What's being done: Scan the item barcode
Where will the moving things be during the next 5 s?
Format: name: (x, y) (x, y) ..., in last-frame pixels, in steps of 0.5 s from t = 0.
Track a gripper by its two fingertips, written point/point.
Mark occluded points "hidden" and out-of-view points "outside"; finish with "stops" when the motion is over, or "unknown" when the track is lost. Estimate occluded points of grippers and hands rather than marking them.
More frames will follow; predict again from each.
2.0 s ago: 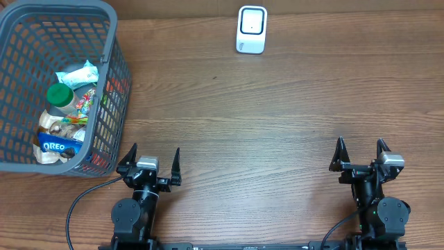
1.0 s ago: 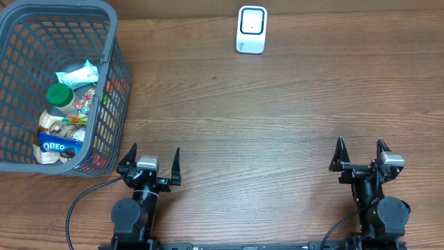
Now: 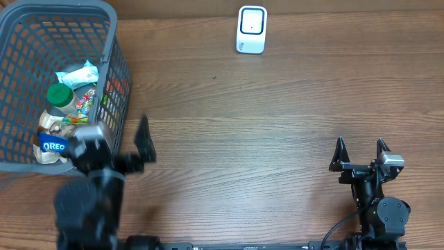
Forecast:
robot's left gripper: (93, 118)/(140, 112) (11, 60)/(58, 38) (29, 97)/(60, 75) (37, 103)/(69, 85) (54, 97)/(86, 84) (51, 100)/(82, 87) (46, 103)/(78, 89) (44, 99)/(75, 84) (48, 101)/(78, 87) (53, 103)/(81, 90) (56, 100)/(77, 90)

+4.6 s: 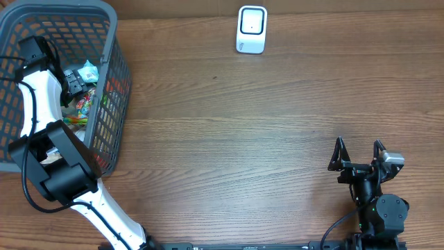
green-lidded jar: (65, 100) (65, 100) (65, 100) (63, 93) hidden hidden hidden (255, 115) (262, 118) stops
robot's left gripper: (54, 102)/(79, 90) (56, 100)/(77, 90) (58, 100)/(76, 92) (48, 93)/(66, 83) (50, 43)/(73, 35) (158, 43)/(183, 44) (222, 78)/(241, 82) (251, 108)/(267, 114) (254, 110)/(273, 117) (247, 93)/(280, 106) (87, 67)/(139, 56)

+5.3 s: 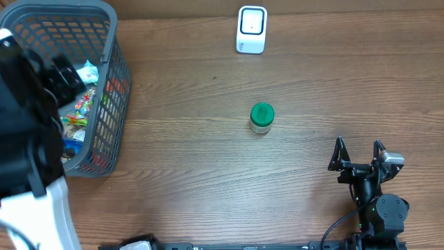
robot's left gripper: (8, 91)/(58, 66) (34, 80)/(76, 68) (53, 88)/(91, 81) (69, 114)/(102, 106) (75, 118)/(102, 111) (87, 116)/(91, 115) (75, 99)/(75, 99) (56, 77)/(62, 74) (50, 91)/(85, 77) (70, 111)/(101, 99) (70, 115)/(100, 103)

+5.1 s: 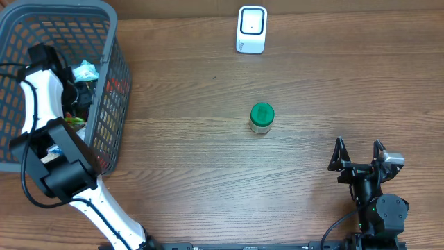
colourful green candy bag: (80, 106) (79, 105) (79, 105) (79, 104) (68, 90) (70, 67) (134, 64) (194, 82) (221, 106) (225, 115) (225, 116)
robot's left gripper: (68, 116)/(98, 104) (65, 120)/(95, 107) (71, 121)/(91, 113) (81, 117)/(83, 116) (81, 113)/(82, 113) (48, 68)/(48, 68) (137, 67)/(138, 67) (198, 99)/(198, 99) (222, 121)/(222, 121) (207, 122)/(236, 124) (188, 94)/(225, 97)

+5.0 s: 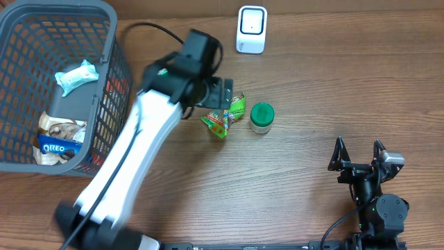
robot's left gripper: (184, 90)/(222, 92) (40, 71)/(91, 50) (15, 94)/(56, 72) (57, 106)/(90, 91) (69, 135)/(95, 108) (46, 154)/(70, 122) (60, 162)/(81, 130) (51, 170)/(69, 138) (58, 172)/(76, 141) (56, 168)/(73, 139) (55, 166)/(71, 138)

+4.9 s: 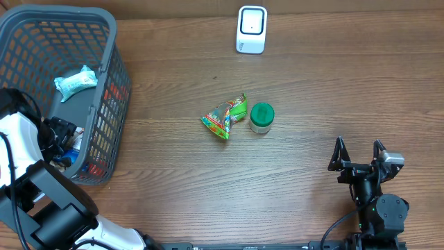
blue Oreo pack: (58, 155) (58, 155) (58, 155) (58, 152) (57, 149) (54, 104) (127, 73) (222, 85) (271, 118) (287, 131) (285, 143)
robot's left gripper: (55, 166)/(71, 138) (55, 165)/(71, 138) (61, 165)/(74, 142) (64, 159)/(71, 147) (65, 154)/(68, 149) (54, 104)/(58, 100) (95, 48)/(103, 44) (218, 84)/(226, 85) (266, 118)/(271, 122) (284, 130)/(289, 134) (277, 125)/(296, 140)

